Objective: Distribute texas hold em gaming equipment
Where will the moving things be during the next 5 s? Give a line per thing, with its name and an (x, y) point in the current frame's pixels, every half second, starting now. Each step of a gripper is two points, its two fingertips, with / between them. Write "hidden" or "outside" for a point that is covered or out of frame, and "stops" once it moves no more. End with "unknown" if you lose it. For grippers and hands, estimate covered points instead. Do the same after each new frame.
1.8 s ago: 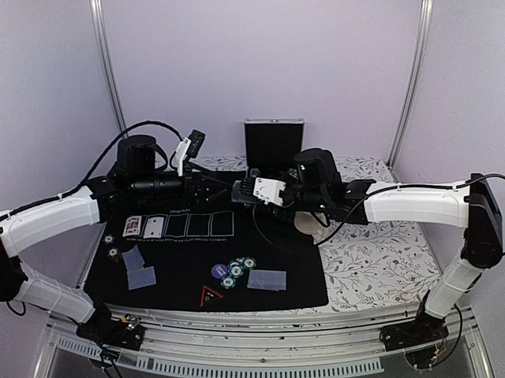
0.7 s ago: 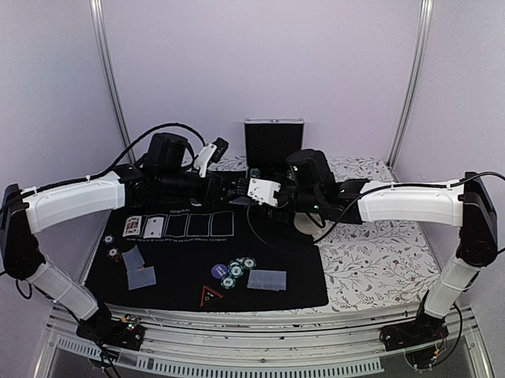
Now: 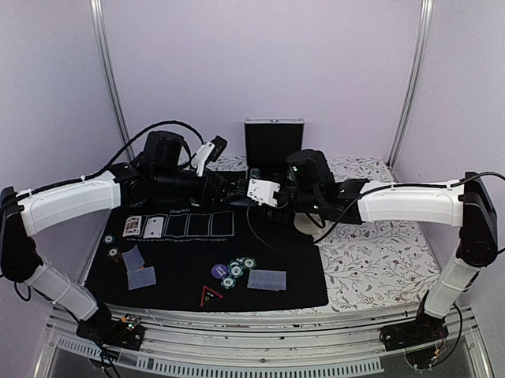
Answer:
blue-backed card deck: (243, 195) (242, 195) (242, 194) (241, 194) (241, 194) (241, 194) (244, 195) (248, 197) (253, 198) stops
red-pip playing card: (243, 195) (242, 194) (241, 193) (241, 193) (241, 193) (241, 193) hidden hidden hidden (181, 224) (177, 223)
left gripper: (245, 187)/(242, 196) (247, 185)/(244, 194) (236, 183)/(234, 189) (228, 181)/(226, 186) (230, 185)/(229, 190) (231, 187)/(230, 191) (216, 196)/(215, 200) (195, 209)/(194, 213) (174, 222)/(174, 226) (177, 233)/(175, 237) (174, 234)/(171, 239)
right gripper: (237, 187)/(242, 200) (236, 186)/(241, 199) (235, 186)/(241, 199) (235, 186)/(241, 199) (235, 186)/(241, 199) (235, 186)/(241, 199) (238, 187)/(244, 200) (243, 189)/(248, 202) (248, 190)/(252, 203) (249, 187)/(253, 201) (250, 186)/(254, 200)

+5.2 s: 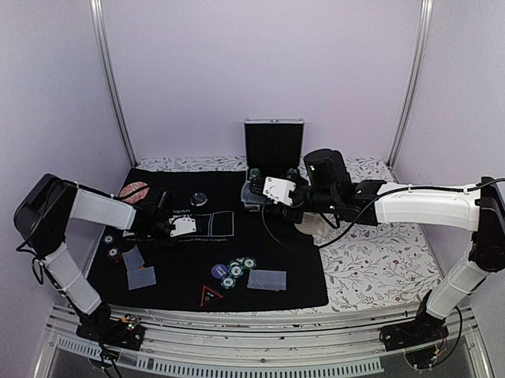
blue-backed card deck: (255, 195) (255, 196) (257, 196) (262, 198) (269, 202) (271, 203) stops
blue-backed playing card: (255, 195) (255, 195) (257, 195) (262, 197) (269, 201) (271, 202) stops
left gripper: (173, 235)/(169, 240) (172, 235)/(167, 241) (185, 241)/(174, 249) (200, 262)/(183, 269) (209, 290)/(188, 296) (212, 301)/(188, 306) (213, 298)/(191, 301) (210, 296)/(189, 299) stops
right gripper: (250, 185)/(254, 200) (251, 186)/(255, 201) (253, 187)/(256, 201) (258, 189)/(261, 203) (265, 193)/(268, 206) (267, 194)/(271, 207) stops

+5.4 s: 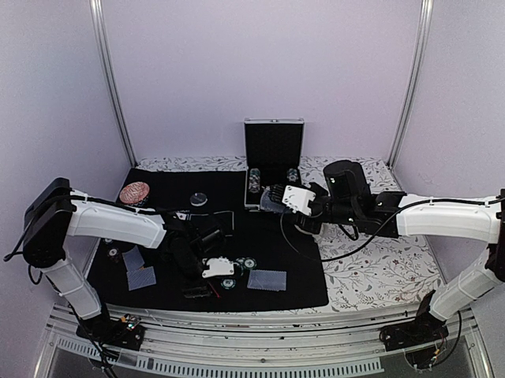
blue-backed card deck: (274, 202) (274, 202) (275, 201) (275, 201) (275, 201) (277, 201) (278, 201) (283, 202) (284, 202) (277, 203) (267, 205)
red and black triangular marker: (208, 293) (208, 293) (208, 293) (208, 294) (208, 293) (209, 276) (210, 259) (175, 260) (155, 262) stops
blue-backed playing card: (274, 201) (274, 201) (275, 200) (275, 200) (275, 200) (277, 200) (278, 200) (283, 201) (284, 202) (277, 203) (267, 204)
left gripper: (210, 295)/(186, 296) (211, 295)/(187, 297) (211, 295)/(189, 297) (210, 297)/(188, 299) (210, 295)/(188, 297) (212, 278)/(192, 283) (215, 260)/(196, 269) (183, 259)/(163, 264) (160, 261)/(137, 264) (178, 242)/(159, 247) (209, 216)/(198, 223)
right gripper: (270, 192)/(273, 206) (270, 192)/(273, 206) (271, 191)/(274, 205) (272, 191)/(274, 205) (272, 191)/(275, 205) (274, 191)/(276, 205) (276, 191)/(277, 205) (280, 193)/(282, 206) (282, 194)/(283, 207) (274, 195)/(276, 208) (264, 196)/(267, 210)

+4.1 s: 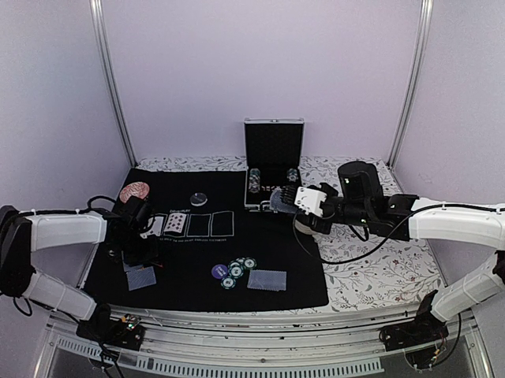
blue-backed card deck: (284, 202) (274, 204) (264, 205) (255, 208) (249, 211) (249, 212) (249, 212) (248, 212) (249, 212) stops
blue-backed playing card: (284, 202) (274, 203) (264, 205) (255, 207) (249, 210) (249, 211) (249, 211) (248, 211) (247, 210) (245, 210) (231, 200)
left gripper: (156, 261)/(132, 265) (187, 235)/(170, 240) (218, 208)/(209, 216) (242, 198)/(238, 207) (253, 205)/(249, 214) (255, 205)/(252, 213) (249, 204)/(246, 212) (241, 202)/(239, 207) (237, 202)/(236, 207) (233, 203)/(232, 206) (217, 195)/(217, 198)
right gripper: (282, 194)/(283, 207) (272, 195)/(274, 209) (261, 197)/(264, 210) (250, 199)/(254, 213) (243, 202)/(248, 216) (242, 202)/(248, 217) (242, 202)/(248, 217) (242, 202)/(248, 217) (243, 202)/(249, 216) (245, 201)/(250, 216) (247, 201)/(252, 215)

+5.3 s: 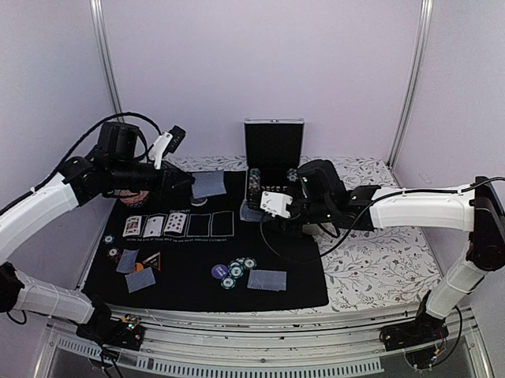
blue-backed playing card: (208, 183) (195, 201) (189, 219) (195, 223) (199, 225) stops
left gripper: (195, 179)/(194, 182) (186, 201)/(185, 204) (184, 223)/(183, 227) (190, 230)/(189, 233) (195, 233)/(193, 237) (195, 218)/(192, 230) (229, 184)/(223, 198) (254, 191)/(252, 208) (262, 196)/(259, 210) (258, 198)/(255, 208) (253, 196)/(250, 206)

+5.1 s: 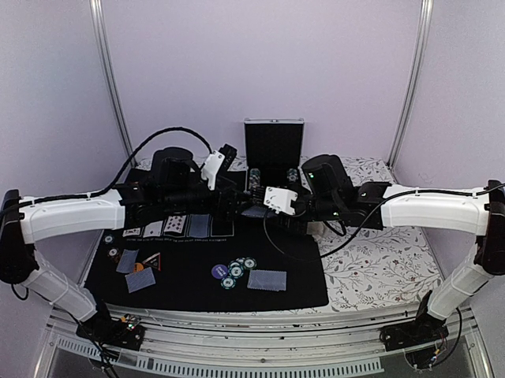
blue-backed card deck: (255, 207) (255, 207) (254, 207) (254, 207) (254, 207) (258, 206) (263, 204) stops
blue-backed playing card: (255, 206) (255, 206) (254, 205) (254, 205) (254, 205) (247, 199) (212, 201) (216, 210) (223, 221) (224, 225) (224, 225)
left gripper: (252, 196)/(249, 206) (251, 198)/(249, 206) (248, 196)/(246, 202) (244, 195)/(243, 200) (249, 196)/(248, 199) (238, 190)/(237, 193) (203, 199)/(202, 203) (208, 211)/(208, 214) (217, 223)/(216, 227) (221, 229)/(219, 235) (223, 209)/(220, 217)
right gripper: (251, 195)/(255, 211) (251, 195)/(255, 211) (251, 195)/(255, 211) (251, 195)/(255, 211) (251, 195)/(255, 211) (253, 195)/(257, 210) (258, 192)/(262, 208) stops

